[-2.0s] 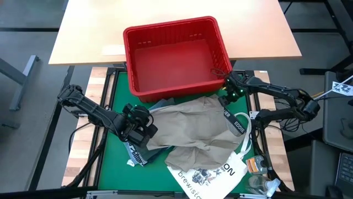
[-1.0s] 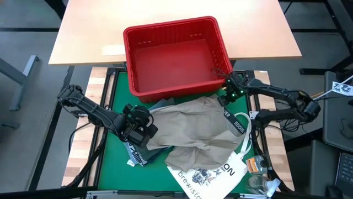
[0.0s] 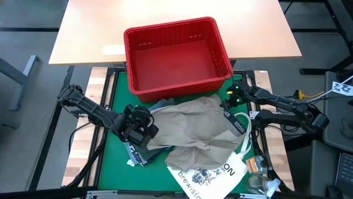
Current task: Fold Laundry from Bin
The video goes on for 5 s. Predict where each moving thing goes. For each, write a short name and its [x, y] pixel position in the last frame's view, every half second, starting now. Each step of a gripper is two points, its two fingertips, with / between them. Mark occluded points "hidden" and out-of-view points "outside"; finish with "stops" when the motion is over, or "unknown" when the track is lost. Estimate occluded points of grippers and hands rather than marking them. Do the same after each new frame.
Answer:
robot's left gripper: [152, 115]/[152, 115] [152, 115]/[152, 115] [152, 115]/[152, 115] [152, 115]/[152, 115] [152, 115]/[152, 115] [152, 115]/[152, 115] [152, 109]/[152, 109] [147, 106]/[147, 106] [145, 104]/[147, 104] [143, 103]/[146, 105] [141, 106]/[144, 108]
robot's right gripper: [220, 105]/[223, 104] [218, 106]/[220, 105] [221, 108]/[224, 107] [218, 108]/[220, 107] [216, 103]/[219, 102] [215, 100]/[215, 100] [219, 92]/[219, 92] [224, 91]/[224, 91] [224, 91]/[225, 91] [222, 91]/[227, 90] [226, 93]/[231, 91]

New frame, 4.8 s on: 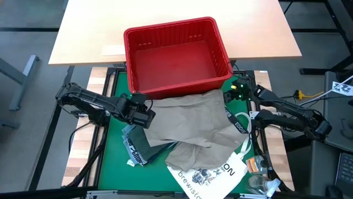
khaki shorts: [193, 128] [193, 128] [193, 128] [193, 128] [193, 128] [193, 128] [193, 128] [193, 128] [191, 131] [190, 136] [189, 137]
robot's left gripper: [142, 102]/[145, 105] [145, 116]/[147, 119] [161, 136]/[163, 139] [179, 161]/[179, 166] [184, 164]/[184, 170] [183, 165]/[181, 170] [185, 160]/[184, 165] [183, 157]/[183, 157] [169, 150]/[169, 150] [156, 157]/[156, 157] [155, 157]/[155, 157]
robot's right gripper: [224, 92]/[229, 91] [227, 94]/[231, 91] [227, 96]/[230, 93] [227, 97]/[229, 95] [227, 97]/[229, 95] [227, 97]/[229, 95] [226, 97]/[228, 94] [220, 97]/[220, 93] [210, 127]/[208, 121] [210, 135]/[210, 129] [227, 131]/[229, 125]

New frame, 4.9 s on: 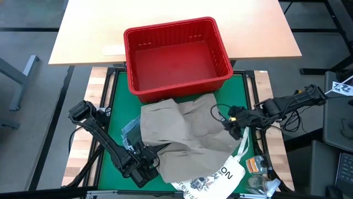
robot's left gripper: [155, 157]/[155, 157] [155, 157]/[155, 157] [155, 157]/[155, 157] [153, 159]/[153, 159] [147, 156]/[148, 158] [147, 156]/[148, 160] [144, 159]/[146, 162] [153, 180]/[154, 183] [156, 188]/[158, 191] [162, 183]/[163, 187] [168, 181]/[169, 183]
robot's right gripper: [224, 129]/[226, 124] [231, 137]/[233, 132] [233, 135]/[233, 134] [238, 135]/[238, 135] [240, 135]/[240, 135] [239, 135]/[239, 135] [240, 136]/[240, 136] stops

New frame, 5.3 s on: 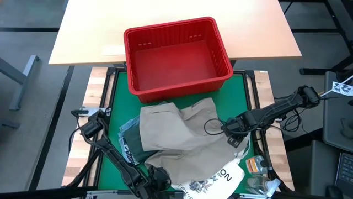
khaki shorts: [188, 142] [189, 140] [192, 136] [192, 134] [192, 134] [192, 134] [192, 134] [192, 134] [192, 134] [189, 136] [186, 140]
robot's left gripper: [170, 183]/[170, 184] [172, 172]/[172, 172] [184, 141]/[184, 141] [186, 130]/[187, 133] [184, 138]/[185, 143] [188, 128]/[191, 133] [188, 131]/[190, 136] [185, 140]/[187, 145] [184, 146]/[185, 149] [180, 158]/[180, 158] [167, 187]/[167, 187]
robot's right gripper: [237, 139]/[240, 135] [222, 136]/[224, 132] [213, 140]/[214, 136] [214, 139]/[215, 135] [216, 139]/[217, 134] [206, 141]/[207, 136] [198, 145]/[199, 140] [198, 145]/[199, 140] [198, 146]/[199, 141] [210, 147]/[211, 142] [231, 152]/[231, 146]

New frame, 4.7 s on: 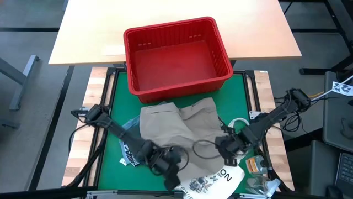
khaki shorts: [186, 138] [185, 142] [185, 143] [185, 144] [185, 144] [185, 144] [185, 144] [184, 148] [185, 150] [186, 150] [184, 138]
robot's left gripper: [174, 173]/[174, 173] [164, 192]/[164, 192] [160, 195]/[160, 195] [161, 194]/[161, 194] [162, 194]/[162, 194] [162, 193]/[162, 193] [162, 193]/[162, 193] outside outside outside [142, 154]/[142, 154]
robot's right gripper: [221, 152]/[221, 147] [235, 150]/[235, 145] [244, 149]/[244, 144] [244, 153]/[244, 148] [244, 159]/[244, 154] [239, 161]/[239, 156] [235, 158]/[235, 157] [241, 163]/[241, 163] [247, 165]/[247, 165] [248, 160]/[247, 160] [233, 126]/[233, 126]

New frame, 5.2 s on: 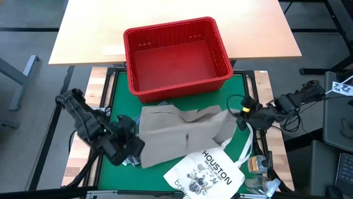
khaki shorts: [183, 134] [184, 128] [184, 123] [182, 117] [181, 116] [182, 115] [183, 116] [182, 116] [182, 117] stops
robot's left gripper: [138, 139]/[138, 139] [147, 114]/[147, 114] [140, 110]/[140, 110] [135, 102]/[135, 102] [135, 102]/[135, 102] [133, 102]/[135, 104] [130, 105]/[132, 107] [142, 113]/[144, 114] [153, 130]/[154, 131] [151, 137]/[152, 138] [154, 140]/[155, 141]
robot's right gripper: [233, 116]/[233, 116] [233, 102]/[233, 102] [232, 98]/[232, 97] [224, 92]/[224, 92] [222, 89]/[222, 89] [222, 89]/[224, 88] [225, 91]/[230, 88] [222, 97]/[226, 94] [214, 108]/[218, 104] [214, 118]/[218, 115] [212, 118]/[215, 114]

